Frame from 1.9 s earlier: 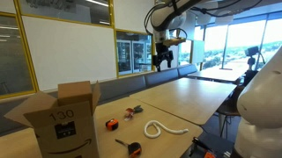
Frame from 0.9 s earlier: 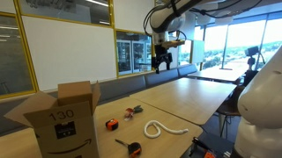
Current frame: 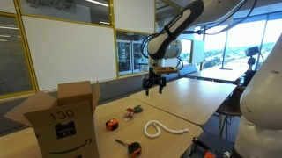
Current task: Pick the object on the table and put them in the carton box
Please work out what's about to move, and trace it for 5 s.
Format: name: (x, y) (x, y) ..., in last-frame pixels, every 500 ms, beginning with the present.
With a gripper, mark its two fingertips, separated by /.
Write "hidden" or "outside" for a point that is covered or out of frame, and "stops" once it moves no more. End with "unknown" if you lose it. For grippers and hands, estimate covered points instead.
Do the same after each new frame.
white rope: (160, 129) (160, 129) (160, 129) (160, 129) (160, 129) (160, 129) (160, 129) (160, 129) (158, 128) (153, 123) (145, 109)
gripper: (160, 93)/(148, 95) (157, 102)/(145, 105) (152, 111)/(140, 114) (150, 121)/(138, 123) (151, 127)/(139, 129) (152, 130)/(140, 131) (152, 131)/(140, 132) (150, 132)/(142, 133) (146, 132)/(144, 132) (142, 121)/(140, 122) (139, 95)/(138, 96)

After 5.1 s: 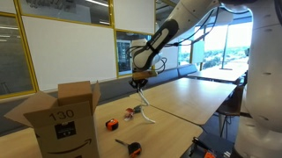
white rope: (144, 106) (139, 87) (115, 69) (99, 73) (90, 80) (91, 91) (93, 95) (95, 97) hidden hidden hidden
gripper: (139, 92)/(138, 92) (135, 68)/(133, 68) (110, 44)/(108, 45) (86, 43)/(84, 43) (69, 56)/(66, 56) (68, 82)/(65, 82) (69, 103)/(67, 103) (75, 111)/(68, 113) (80, 104)/(63, 106) (86, 74)/(68, 75) (101, 40)/(85, 39)

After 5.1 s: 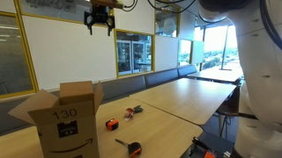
gripper: (108, 36)/(92, 35) (130, 47)/(117, 48) (140, 79)/(127, 81) (143, 99)/(130, 99) (141, 102)/(129, 101) (141, 103)/(130, 102) (137, 101)/(126, 100) (133, 103)/(123, 101) (133, 110)/(123, 108) (135, 113)/(126, 112) (136, 111)/(126, 110)

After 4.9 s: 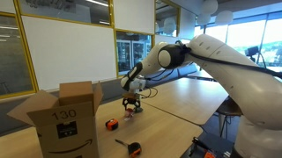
pink plush toy with green leaves: (133, 112) (133, 112) (133, 112) (134, 108) (132, 94) (125, 74) (109, 57) (92, 59) (79, 74) (82, 91) hidden
gripper: (136, 111)/(127, 110) (135, 112)/(126, 111) (131, 113)/(128, 112) (131, 109)/(130, 109) (132, 92)/(130, 92) (125, 72)/(123, 72) (108, 52)/(107, 52) (80, 45)/(77, 45) (73, 68)/(71, 68) (80, 89)/(77, 89) (86, 95)/(75, 95)

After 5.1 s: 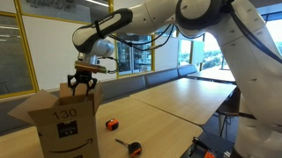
gripper: (86, 95)/(74, 95) (91, 87)/(73, 86) (103, 59)/(87, 56) (132, 58)/(117, 58) (144, 83)/(129, 85) (143, 103)/(127, 105) (146, 119)/(129, 122) (144, 129)/(127, 132) (143, 139)/(127, 143) (144, 143)/(128, 147) (141, 142)/(126, 146)

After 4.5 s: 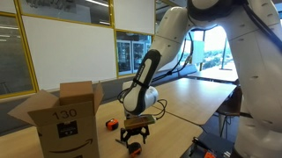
black and orange tape measure with strap: (134, 150) (134, 150) (134, 150) (134, 148) (134, 145) (134, 142) (132, 117) (124, 89) (109, 76) (91, 76) (79, 89)
gripper: (143, 143)/(128, 147) (141, 142)/(126, 146) (141, 145)/(126, 149) (142, 147)/(127, 151) (141, 148)/(128, 152) (140, 143)/(128, 146) (138, 116)/(127, 118) (133, 87)/(121, 88) (116, 68)/(102, 70) (98, 74)/(84, 75) (87, 87)/(73, 90)

